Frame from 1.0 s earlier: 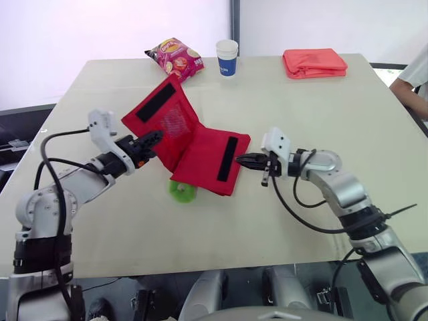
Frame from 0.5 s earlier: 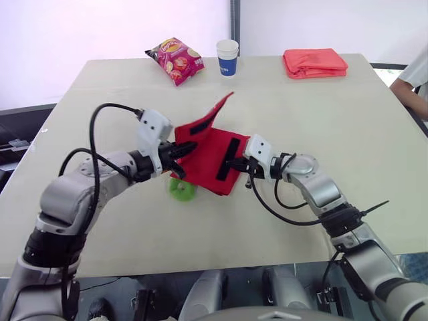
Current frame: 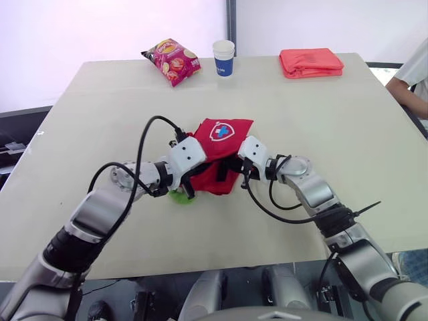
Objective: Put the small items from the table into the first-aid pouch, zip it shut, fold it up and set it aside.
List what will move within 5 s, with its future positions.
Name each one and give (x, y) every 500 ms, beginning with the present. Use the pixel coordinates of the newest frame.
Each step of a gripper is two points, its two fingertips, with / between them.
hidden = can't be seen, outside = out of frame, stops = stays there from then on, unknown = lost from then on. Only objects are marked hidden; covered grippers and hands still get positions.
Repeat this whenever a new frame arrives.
red first-aid pouch: (217, 156) (224, 157) (225, 157) (221, 156) (220, 156) (218, 156) (216, 156) (226, 155) (285, 150) (343, 146) (356, 145)
green fuzzy ring: (181, 192) (187, 191) (190, 190) (190, 190) (190, 190) (188, 190) (186, 191) (196, 191) (249, 188) (302, 186) (324, 187)
left gripper: (215, 160)/(215, 164) (225, 168)/(225, 172) (220, 171)/(225, 187) (217, 153)/(223, 171) (237, 144)/(239, 148) (211, 149)/(217, 160) (184, 154)/(196, 173) (168, 157)/(184, 182) (195, 150)/(210, 176) (222, 143)/(236, 169) (231, 144)/(242, 172)
right gripper: (221, 161)/(222, 164) (244, 162)/(244, 164) (255, 159)/(255, 161) (271, 145)/(267, 154) (311, 126)/(292, 159) (280, 140)/(268, 162) (248, 153)/(243, 165) (235, 162)/(236, 166) (294, 156)/(296, 159) (353, 149)/(355, 152) (389, 140)/(386, 146)

